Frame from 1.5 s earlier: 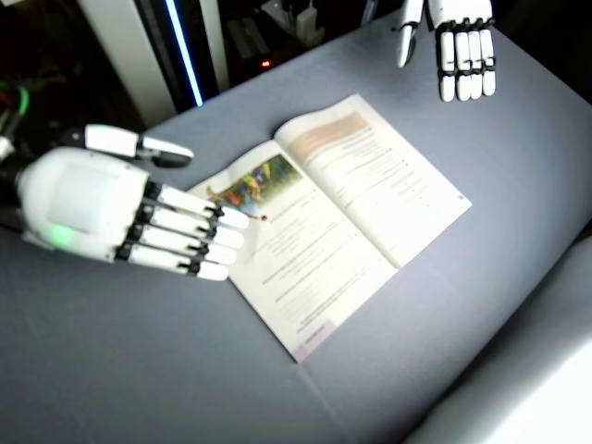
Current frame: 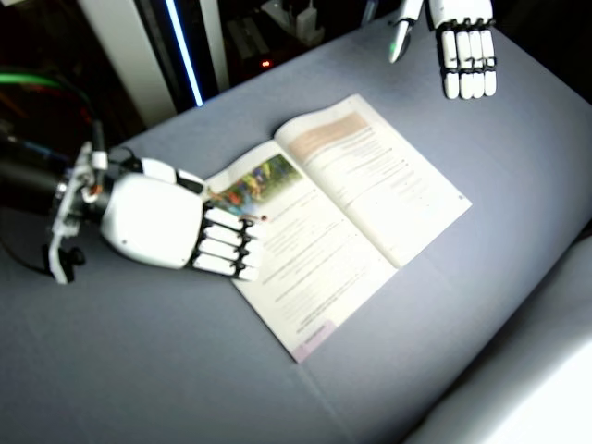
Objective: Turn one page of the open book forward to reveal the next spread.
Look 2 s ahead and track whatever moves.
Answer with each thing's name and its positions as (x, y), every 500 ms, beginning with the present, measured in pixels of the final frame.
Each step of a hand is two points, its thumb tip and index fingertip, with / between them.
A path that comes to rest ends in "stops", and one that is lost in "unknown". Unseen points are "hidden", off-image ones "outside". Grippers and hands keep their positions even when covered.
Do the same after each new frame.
printed book page: (285, 242) (300, 233) (336, 208) (373, 180) (379, 182)
left white robot hand: (207, 190)/(260, 231) (223, 190)/(275, 230) (266, 161)/(315, 204) (315, 120)/(360, 146) (352, 97)/(379, 97)
right white robot hand: (392, 62)/(452, 98) (393, 62)/(453, 99) (397, 60)/(459, 95) (408, 53)/(481, 85) (422, 45)/(501, 72)

